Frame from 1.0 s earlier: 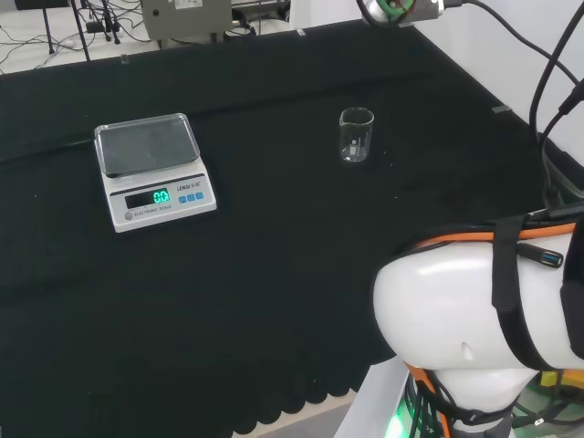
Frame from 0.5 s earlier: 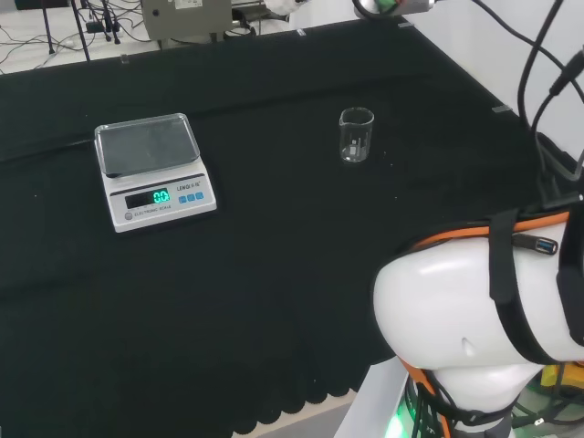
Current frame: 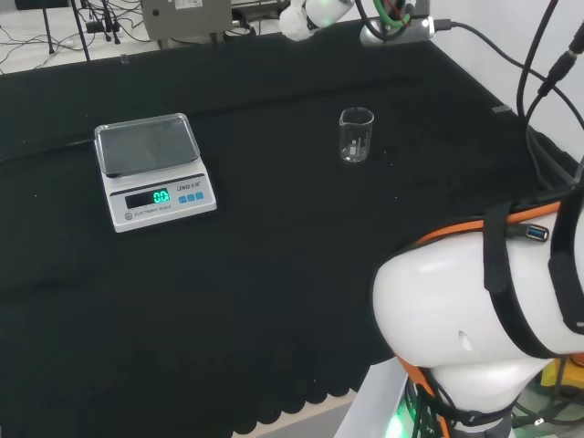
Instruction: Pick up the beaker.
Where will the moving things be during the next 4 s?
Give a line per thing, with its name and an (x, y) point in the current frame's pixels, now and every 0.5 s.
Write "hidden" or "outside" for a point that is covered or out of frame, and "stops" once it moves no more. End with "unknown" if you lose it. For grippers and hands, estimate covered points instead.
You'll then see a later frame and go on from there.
robot's hand: outside (326, 13) (339, 33) (361, 59) (357, 83) (344, 93) (345, 102) (356, 122) (354, 132)

